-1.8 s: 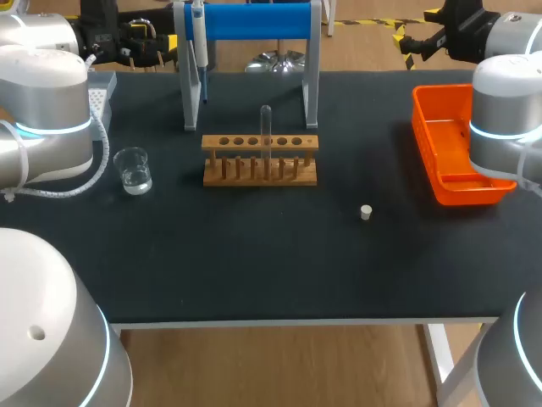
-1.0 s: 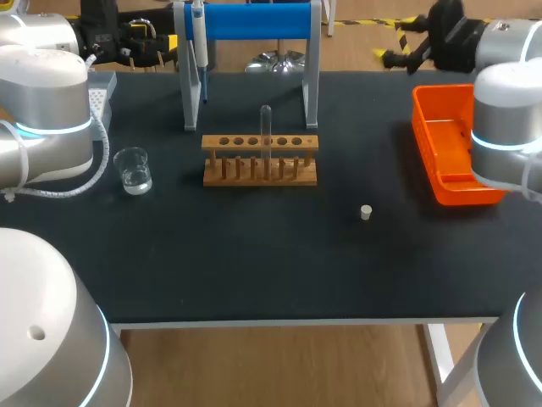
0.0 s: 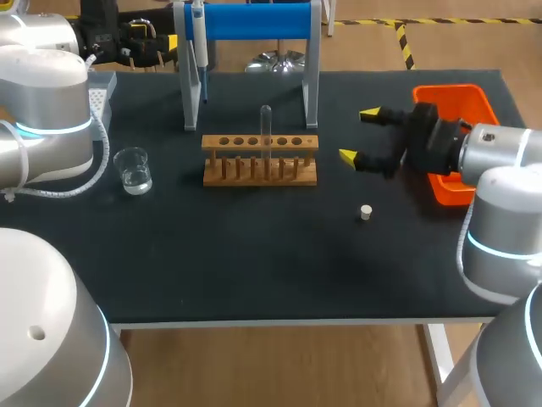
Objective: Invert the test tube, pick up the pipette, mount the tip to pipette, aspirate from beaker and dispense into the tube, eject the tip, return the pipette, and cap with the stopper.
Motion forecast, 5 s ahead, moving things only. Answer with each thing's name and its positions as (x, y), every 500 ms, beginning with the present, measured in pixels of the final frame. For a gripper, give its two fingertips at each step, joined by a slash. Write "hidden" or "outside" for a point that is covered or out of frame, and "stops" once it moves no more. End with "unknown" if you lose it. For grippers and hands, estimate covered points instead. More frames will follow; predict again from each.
robot's left gripper: (147, 29)/(175, 38) (148, 30)/(175, 38) (172, 71)/(200, 92) (189, 120)/(214, 147) (187, 122)/(212, 149) stops
robot's right gripper: (338, 151)/(356, 118) (338, 152)/(357, 119) (339, 152)/(357, 119) (339, 152)/(357, 119) (339, 152)/(357, 119) (318, 141)/(328, 107) (297, 129)/(297, 98) (286, 135)/(280, 106) (274, 137)/(271, 114) (266, 135)/(263, 114) (258, 132)/(256, 116)

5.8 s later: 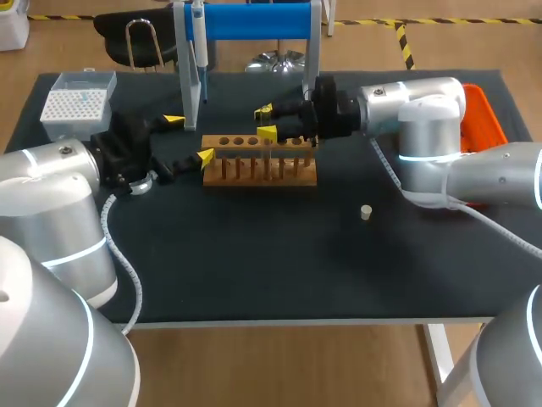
clear glass test tube: (266, 142) (266, 141) (265, 139) (266, 135) (266, 130) (268, 124) (273, 123) (281, 125) (290, 126) stops
robot's right gripper: (254, 131)/(252, 118) (253, 127)/(252, 121) (252, 125)/(250, 118) (252, 120)/(251, 114) (254, 115)/(253, 109) (255, 109)/(255, 103) (256, 102)/(255, 95) (264, 101)/(263, 94) (277, 110)/(276, 103) (280, 106)/(280, 100) (276, 98)/(276, 98)

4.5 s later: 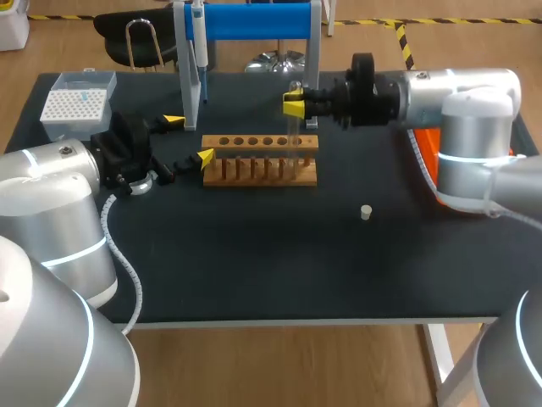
robot's left gripper: (186, 122)/(211, 150) (186, 122)/(211, 150) (186, 122)/(211, 150) (186, 122)/(211, 150) (186, 122)/(211, 150) (186, 122)/(211, 150) (186, 122)/(211, 150) (195, 108)/(218, 144) (195, 108)/(215, 152) (211, 111)/(224, 154) (237, 123)/(240, 156)
robot's right gripper: (280, 106)/(280, 100) (276, 98)/(276, 98) (283, 96)/(283, 100) (283, 101)/(283, 110) stops

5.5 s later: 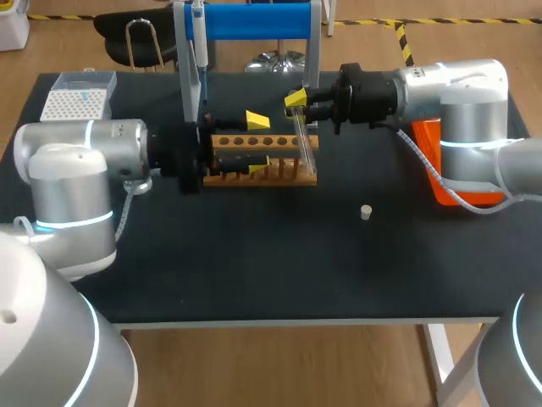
robot's left gripper: (269, 128)/(268, 161) (290, 132)/(289, 166) (308, 130)/(305, 165) (319, 135)/(316, 163) (319, 138)/(317, 155) (317, 140)/(316, 155) (318, 145)/(317, 152) stops
robot's right gripper: (282, 104)/(282, 112) (282, 104)/(282, 112) (282, 104)/(282, 112) (282, 104)/(282, 112) (282, 104)/(282, 112) (282, 104)/(282, 112) (282, 104)/(282, 112) (282, 94)/(282, 120) (287, 91)/(287, 124) (336, 105)/(337, 119) (338, 111)/(342, 120)

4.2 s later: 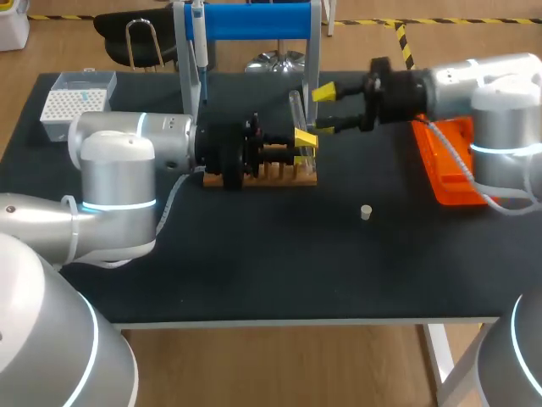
clear glass test tube: (302, 131) (302, 131) (302, 131) (302, 131) (302, 131) (302, 131) (302, 131) (301, 127) (298, 121) (293, 116) (288, 105)
robot's left gripper: (317, 145)/(316, 153) (317, 145)/(316, 153) (317, 145)/(316, 153) (317, 145)/(316, 153) (317, 145)/(316, 153) (317, 145)/(316, 153) (317, 145)/(316, 153) (317, 145)/(316, 152) (310, 119)/(309, 130) (300, 104)/(300, 116) (291, 72)/(291, 81)
robot's right gripper: (310, 98)/(310, 123) (338, 106)/(340, 119) (339, 120)/(346, 121) (327, 138)/(337, 118) (313, 152)/(325, 126) (305, 158)/(317, 132) (298, 161)/(311, 135) stops

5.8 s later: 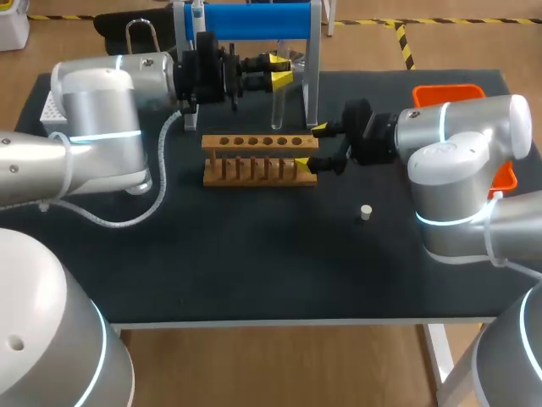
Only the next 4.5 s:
clear glass test tube: (280, 86) (280, 86) (280, 86) (280, 86) (280, 86) (280, 85) (278, 84) (273, 87) (270, 92) (268, 96)
robot's left gripper: (292, 64)/(293, 72) (292, 65)/(293, 72) (292, 65)/(293, 72) (292, 65)/(293, 72) (292, 65)/(293, 72) (292, 65)/(293, 72) (289, 62)/(290, 69) (282, 64)/(284, 71) (281, 69)/(282, 75) (276, 72)/(278, 78)
robot's right gripper: (294, 162)/(309, 135) (291, 163)/(305, 136) (284, 164)/(301, 137) stops

